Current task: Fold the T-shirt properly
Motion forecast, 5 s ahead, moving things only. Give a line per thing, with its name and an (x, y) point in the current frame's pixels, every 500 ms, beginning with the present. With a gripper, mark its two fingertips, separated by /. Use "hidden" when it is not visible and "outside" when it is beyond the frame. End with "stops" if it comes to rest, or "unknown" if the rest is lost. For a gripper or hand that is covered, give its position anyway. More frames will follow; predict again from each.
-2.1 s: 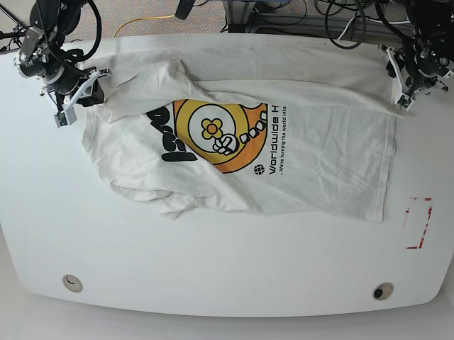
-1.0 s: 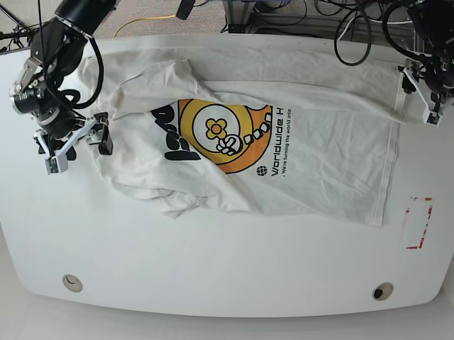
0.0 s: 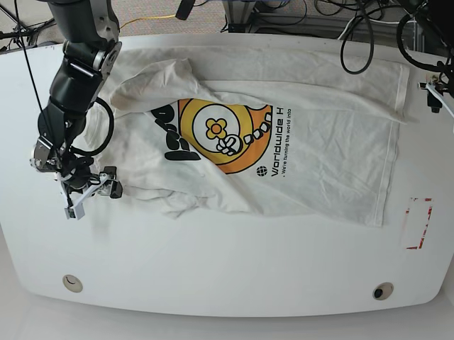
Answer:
white printed T-shirt: (245, 130) (245, 130) (245, 130) (246, 130) (246, 130) (246, 130) (246, 130) (246, 130) (246, 131) (245, 137) (242, 139)
robot's left gripper: outside/(435, 115) outside/(442, 129) outside/(439, 173) (427, 176)/(395, 177) (423, 173)/(394, 177) (417, 183)/(391, 190) (400, 194)/(375, 201) (377, 202)/(358, 207) (368, 199)/(367, 199) (377, 211)/(376, 211) (377, 202)/(376, 201)
robot's right gripper: (117, 199)/(94, 197) (128, 194)/(106, 191) (125, 190)/(124, 190) (129, 186)/(128, 186) (130, 187)/(129, 187) (130, 187)/(129, 187) (129, 187)/(128, 187) (128, 187)/(127, 187) (128, 190)/(127, 190) (113, 209)/(112, 209) (83, 207)/(82, 208)

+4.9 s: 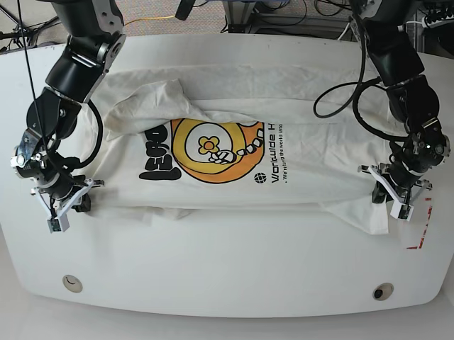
white printed T-shirt: (243, 142) (238, 126) (236, 112) (237, 101) (238, 99) (238, 99) (238, 99) (238, 99) (238, 99) (241, 98) (244, 96)
robot's left gripper: (378, 207)/(377, 207) (378, 174)/(377, 174) (393, 144)/(392, 144) (401, 113)/(395, 110) (414, 117)/(392, 109) (410, 115)/(388, 107) (406, 110)/(385, 102) stops
robot's right gripper: (87, 212)/(86, 212) (87, 174)/(85, 174) (77, 140)/(76, 140) (88, 121)/(82, 122) (94, 127)/(62, 129) (134, 149)/(105, 157) (154, 167)/(125, 170) (152, 164)/(135, 163) (140, 176)/(139, 176) (105, 147)/(105, 147) (97, 119)/(97, 119)

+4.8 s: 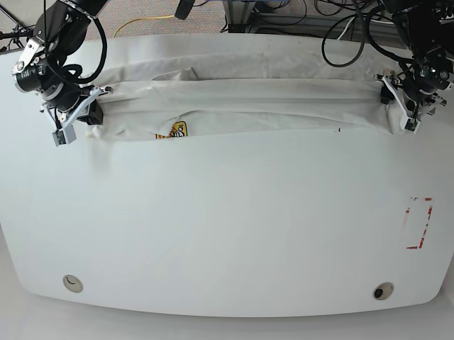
white printed T-shirt: (244, 96) (244, 96) (244, 96) (240, 99) (234, 104) (226, 111) (221, 113) (218, 113) (216, 113) (214, 113) (205, 116)
robot's left gripper: (406, 111)/(386, 104) (406, 111)/(386, 104) (404, 115)/(384, 107) (399, 121)/(378, 112) (380, 142)/(360, 132) (390, 142)/(369, 134) (401, 125)/(381, 123) (391, 119)/(374, 118) (386, 122)/(369, 119) (365, 124)/(349, 121) (352, 123)/(349, 122)
robot's right gripper: (98, 126)/(98, 126) (104, 106)/(86, 109) (96, 119)/(74, 123) (139, 102)/(134, 103) (114, 113)/(109, 113) (104, 115)/(100, 116) stops

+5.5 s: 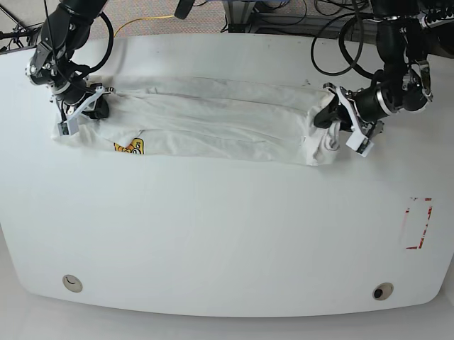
white printed T-shirt: (196, 119) (187, 119) (178, 119) (172, 119) (169, 119) (168, 119) (168, 118) (168, 118) (174, 117) (176, 114) (174, 119)
robot's left gripper: (325, 134)/(322, 132) (272, 135)/(269, 132) (234, 134)/(231, 131) (223, 133)/(213, 121) (188, 141)/(178, 117) (253, 161)/(244, 150) (212, 126)/(208, 113) (197, 149)/(191, 135) (277, 152)/(267, 142) (280, 142)/(271, 133) (275, 155)/(266, 147)
robot's right gripper: (104, 115)/(100, 115) (104, 115)/(99, 116) (104, 116)/(100, 116) (104, 117)/(99, 117) (104, 117)/(100, 117) (104, 117)/(100, 117) (104, 117)/(100, 117) (105, 117)/(101, 117) (106, 117)/(102, 117) (104, 121)/(100, 121) (103, 132)/(86, 134)

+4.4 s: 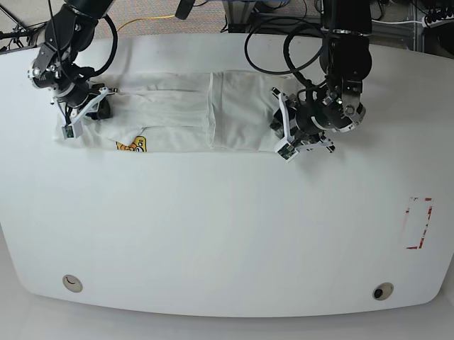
white printed T-shirt: (177, 113) (174, 118) (174, 119) (174, 119) (174, 119) (174, 119) (176, 120) (173, 133) (173, 146) (180, 149) (187, 150)
robot's left gripper: (282, 141)/(273, 132) (276, 156)/(267, 147) (276, 154)/(267, 145) (277, 154)/(268, 146) (278, 154)/(268, 146) (278, 154)/(269, 146) (278, 154)/(269, 145) (277, 157)/(268, 148) (242, 167)/(233, 160) (230, 170)/(221, 164) (229, 170)/(219, 165)
robot's right gripper: (105, 119)/(101, 119) (103, 127)/(95, 127) (75, 139)/(44, 132) (56, 139)/(41, 125) (63, 125)/(48, 111) (89, 120)/(69, 110) (92, 121)/(89, 120) (82, 147)/(79, 148) (123, 157)/(119, 160) (173, 155)/(169, 158) (186, 151)/(181, 156)

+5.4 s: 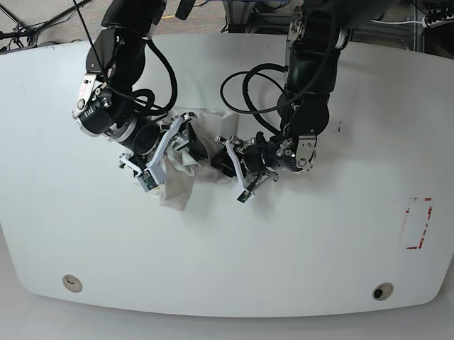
white printed T-shirt: (188, 151) (182, 148) (175, 144) stops
robot's left gripper: (229, 170)/(219, 165) (223, 167)/(212, 163) (233, 173)/(217, 166) (302, 183)/(286, 175) (340, 171)/(323, 163) (337, 169)/(320, 160) (294, 161)/(278, 146) (287, 151)/(271, 136) (249, 144)/(235, 125) (200, 137)/(187, 115) (221, 139)/(209, 119)
robot's right gripper: (199, 160)/(178, 171) (203, 164)/(169, 180) (171, 165)/(139, 179) (189, 146)/(158, 163) (233, 122)/(226, 129) (237, 125)/(229, 132) (186, 164)/(178, 170) (185, 174)/(178, 178) (134, 198)/(125, 202) (129, 181)/(122, 184) (129, 168)/(121, 170)

